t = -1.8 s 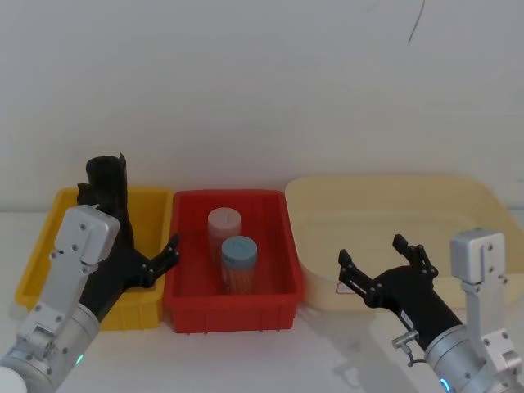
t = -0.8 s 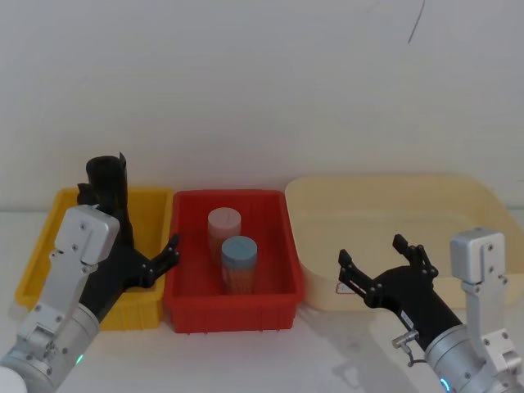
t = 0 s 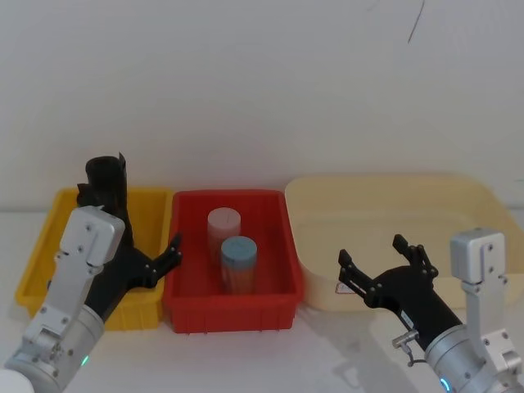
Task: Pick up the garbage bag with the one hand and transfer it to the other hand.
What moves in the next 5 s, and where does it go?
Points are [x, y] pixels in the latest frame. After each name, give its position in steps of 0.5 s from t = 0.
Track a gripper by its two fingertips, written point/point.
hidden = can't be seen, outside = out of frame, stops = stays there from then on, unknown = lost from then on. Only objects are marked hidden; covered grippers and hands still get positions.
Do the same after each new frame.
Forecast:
black garbage bag roll: [102, 240] [102, 240] [102, 240] [102, 240] [102, 240] [102, 240] [102, 240] [102, 240] [107, 235] [125, 215] [142, 196]
robot's left gripper: [127, 214]/[181, 240] [117, 227]/[174, 251] [82, 252]/[144, 269] [54, 262]/[118, 270] [44, 256]/[106, 261] [54, 244]/[113, 252] [66, 232]/[122, 240] [76, 220]/[130, 230] [82, 209]/[128, 217] [98, 200]/[127, 206] [120, 176]/[149, 185]

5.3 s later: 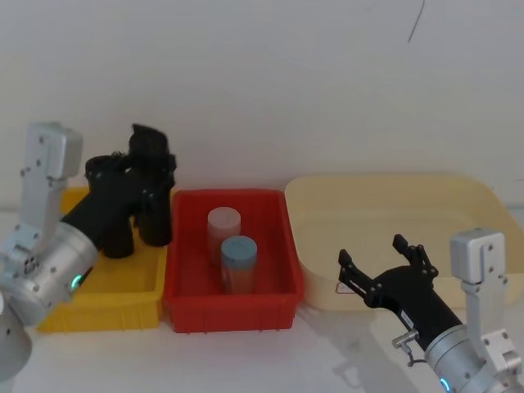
black garbage bag roll: [151, 186] [217, 156] [271, 150] [295, 154] [303, 158] stops
robot's left gripper: [147, 149]/[175, 161] [214, 115]/[242, 131] [273, 111]/[300, 129] [295, 117]/[321, 134] [301, 121]/[327, 138] stops
robot's right gripper: [342, 257]/[394, 240] [342, 257]/[394, 240] [342, 257]/[394, 240] [341, 256]/[393, 240] [335, 251]/[388, 232] [321, 244]/[373, 224] [304, 234]/[357, 213] [288, 226]/[340, 201] [277, 216]/[329, 190] [272, 202]/[323, 176] [282, 190]/[316, 173]

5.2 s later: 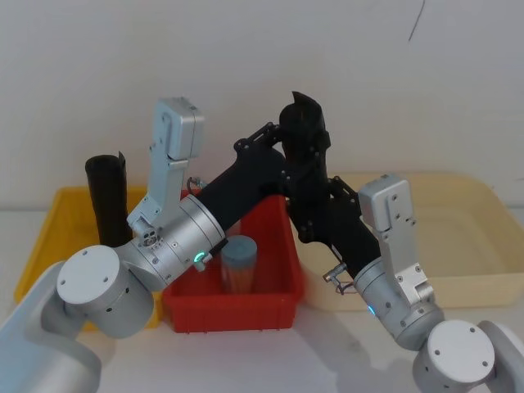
black garbage bag roll: [305, 159] [316, 154] [326, 149] [346, 147] [370, 158] [364, 206] [358, 253] [357, 262] stops
robot's left gripper: [303, 122]/[329, 139] [295, 117]/[338, 145] [292, 116]/[340, 147] [292, 116]/[340, 147] [292, 116]/[340, 147] [291, 116]/[338, 147] [260, 119]/[310, 149] [203, 130]/[258, 158] [138, 142]/[200, 168] [110, 150]/[174, 174] [100, 152]/[165, 176]
robot's right gripper: [288, 186]/[312, 174] [288, 182]/[311, 171] [297, 178]/[320, 168] [328, 172]/[350, 164] [358, 172]/[384, 165] [366, 176]/[413, 163] [346, 188]/[395, 170] [301, 209]/[347, 185] [262, 232]/[306, 200] [242, 253]/[283, 215] [222, 275]/[260, 234]

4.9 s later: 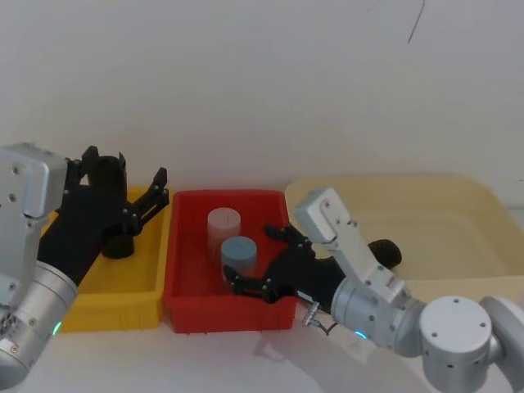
toothpick jar with blue lid: [239, 265] [239, 265] [239, 265] [239, 265] [239, 265] [237, 265] [237, 260] [244, 224] [284, 198] [324, 171] [341, 182]
robot's right gripper: [226, 272]/[264, 232] [211, 274]/[247, 234] [212, 262]/[249, 224] [210, 266]/[246, 227] [211, 268]/[242, 232] [217, 261]/[240, 235] [218, 254]/[242, 228] [225, 212]/[251, 189] [266, 149]/[295, 133] [311, 137]/[341, 123] [334, 163]/[371, 143]

